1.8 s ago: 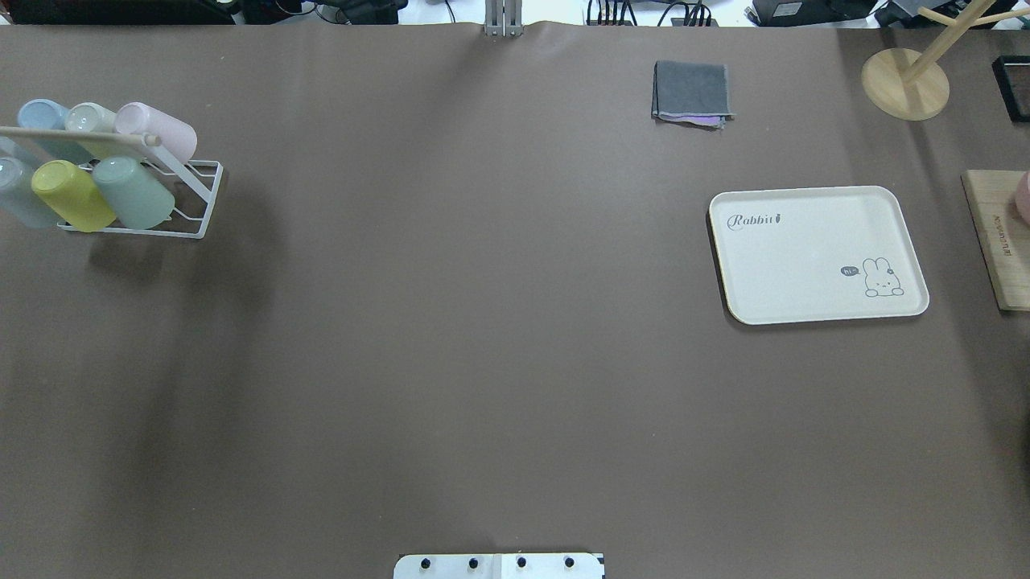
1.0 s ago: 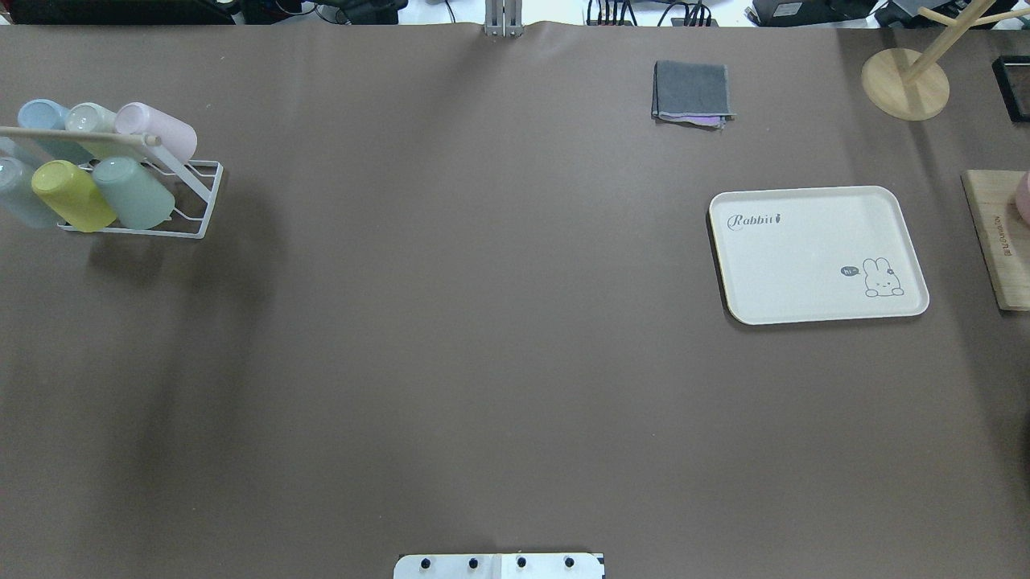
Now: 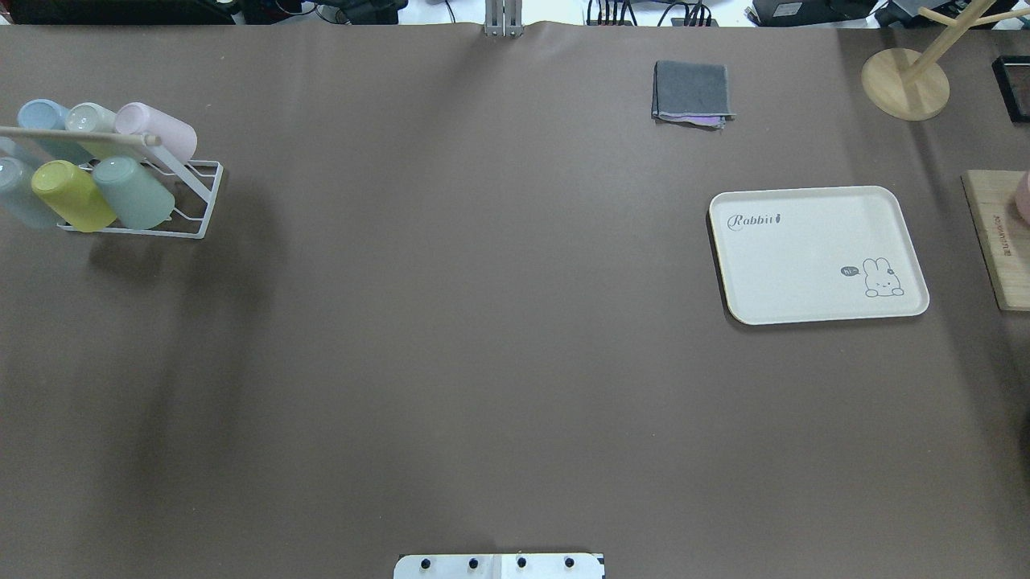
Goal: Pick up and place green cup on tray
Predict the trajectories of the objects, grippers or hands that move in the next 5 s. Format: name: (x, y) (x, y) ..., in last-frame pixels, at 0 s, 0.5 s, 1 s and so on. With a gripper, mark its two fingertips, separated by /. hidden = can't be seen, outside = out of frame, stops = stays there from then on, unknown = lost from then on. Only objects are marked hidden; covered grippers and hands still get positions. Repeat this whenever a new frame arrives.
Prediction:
robot's left gripper: outside outside outside outside (5, 145)/(65, 171) (78, 148)/(134, 191) (152, 185)/(196, 242) (147, 159)/(157, 229) (140, 189)/(128, 256) (146, 211)/(117, 273) (131, 217)/(94, 275)
robot's right gripper: outside (1025, 216)/outside (979, 203)/outside (927, 200)/(978, 207) (903, 225)/(950, 233) (898, 248)/(937, 253) (901, 264)/(930, 266) (896, 264)/(918, 265) (897, 265)/(913, 265) stops

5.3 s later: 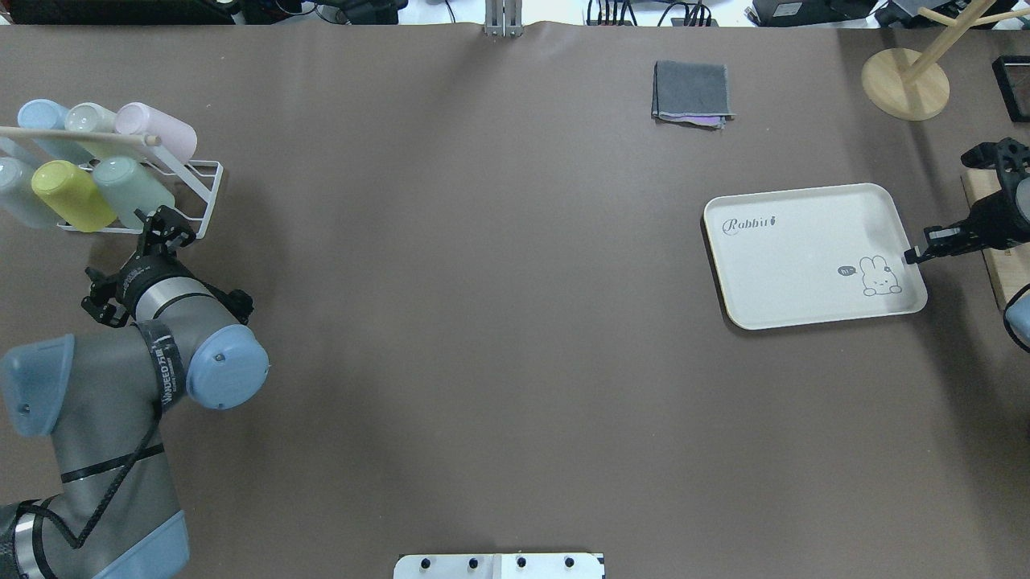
white rabbit tray: (814, 256) (788, 237) (719, 210) (646, 183) (568, 165) (497, 188) (489, 238) (493, 290) (501, 306) stops
robot's left gripper: (140, 217)/(95, 270) (159, 213)/(105, 258) (161, 210)/(106, 252) (165, 215)/(111, 255) (169, 215)/(116, 254) (171, 213)/(119, 252) (173, 213)/(122, 251) (174, 210)/(123, 248) (174, 208)/(123, 245) (176, 198)/(125, 234) (169, 190)/(117, 226)
robot's right gripper: (900, 263)/(902, 263) (878, 244)/(880, 244) (825, 210)/(827, 210) (756, 193)/(758, 193) (665, 184)/(667, 185) (592, 214)/(594, 214) (594, 263)/(596, 263) (598, 299)/(600, 299) (600, 311)/(602, 311) stops

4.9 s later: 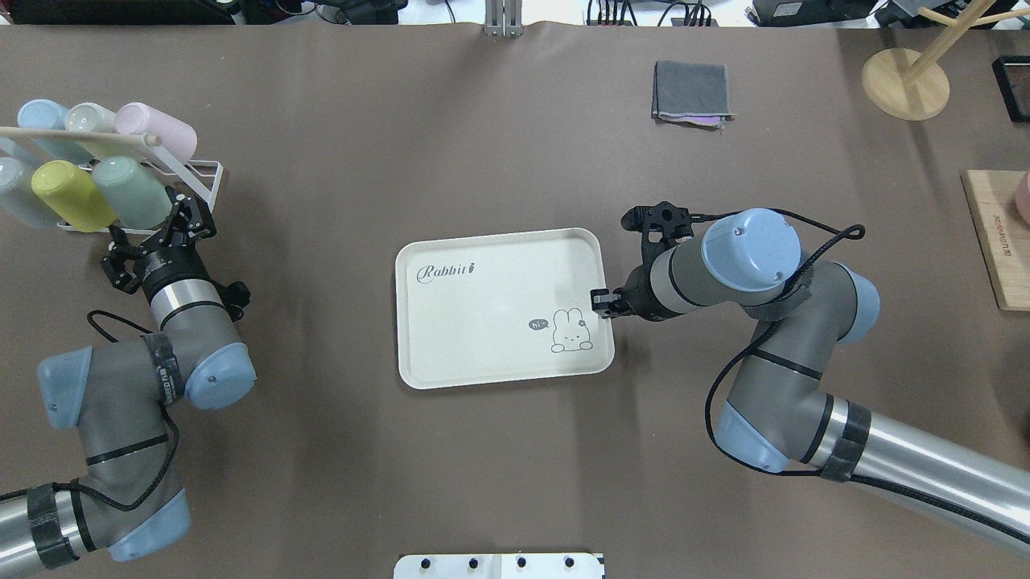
green cup: (134, 191) (130, 191) (127, 191) (125, 190) (125, 189) (124, 187) (124, 182) (125, 177) (125, 172) (116, 166) (104, 160)
robot's left gripper: (170, 191)/(118, 226) (164, 186)/(112, 221) (158, 182)/(107, 217) (156, 180)/(106, 216) (156, 178)/(109, 211) (156, 173)/(111, 205) (152, 172)/(114, 198) (157, 165)/(117, 190) (156, 160)/(115, 185) (147, 160)/(106, 185) (133, 157)/(91, 183)
robot's right gripper: (601, 313)/(604, 313) (595, 310)/(610, 310) (603, 271)/(654, 275) (725, 191)/(777, 200) (900, 176)/(958, 173) outside outside outside outside stops

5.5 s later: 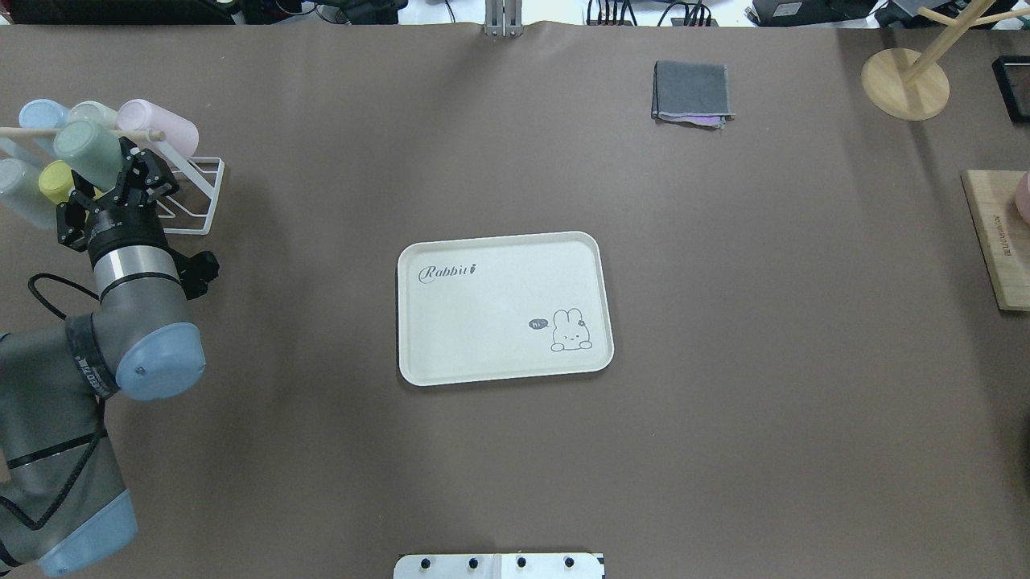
green cup: (92, 154) (43, 103) (27, 79) (68, 87) (161, 97) (285, 99) (365, 135) (445, 171) (514, 216) (521, 252) (518, 264)
robot's left gripper: (126, 143)/(82, 169) (72, 84)/(30, 117) (40, 47)/(24, 93) (37, 58)/(62, 110) (132, 73)/(175, 120) (260, 88)/(306, 126) (368, 103)/(412, 128) (439, 150)/(481, 169) (498, 216)/(536, 237) (505, 248)/(540, 271) (504, 258)/(537, 286)

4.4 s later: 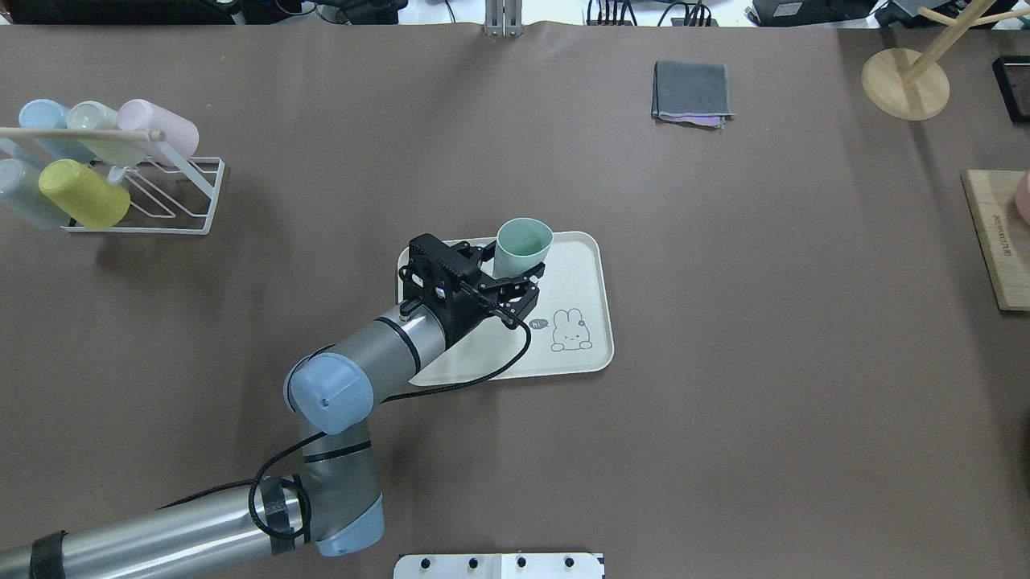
green cup: (521, 249) (518, 263) (519, 264) (521, 265) (520, 268) (521, 274) (521, 277) (505, 298) stops
robot's left gripper: (507, 245)/(542, 268) (505, 258)/(539, 284) (503, 259)/(535, 288) (504, 259)/(535, 289) (506, 259)/(537, 289) (508, 266)/(539, 295) (507, 268)/(541, 300) (500, 266)/(542, 307) (505, 253)/(549, 296) (499, 154)/(553, 198) (425, 15)/(488, 64)

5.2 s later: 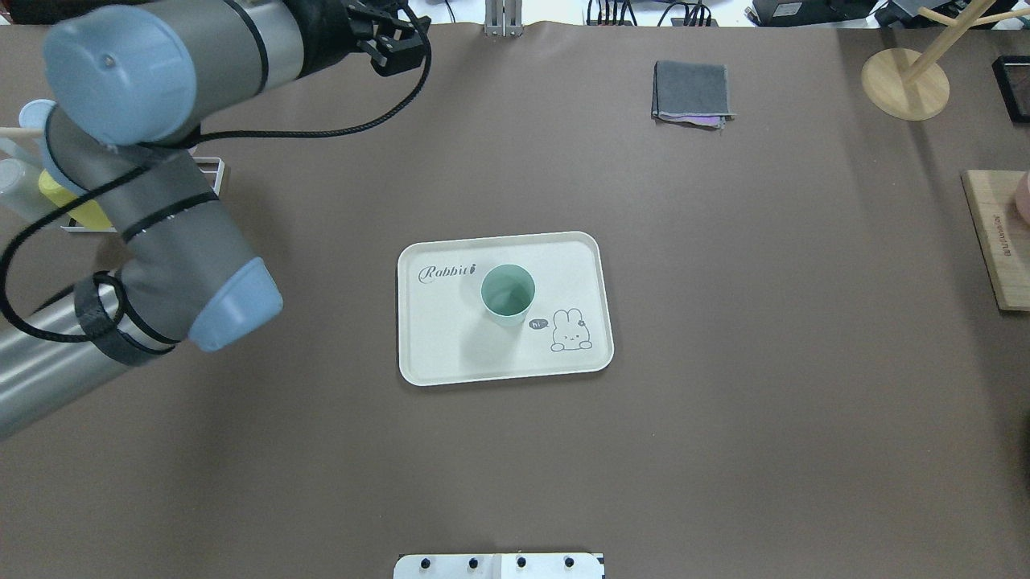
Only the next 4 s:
robot's left gripper: outside/(428, 29) outside/(270, 19) (12, 45)/(88, 81) outside outside outside outside outside outside

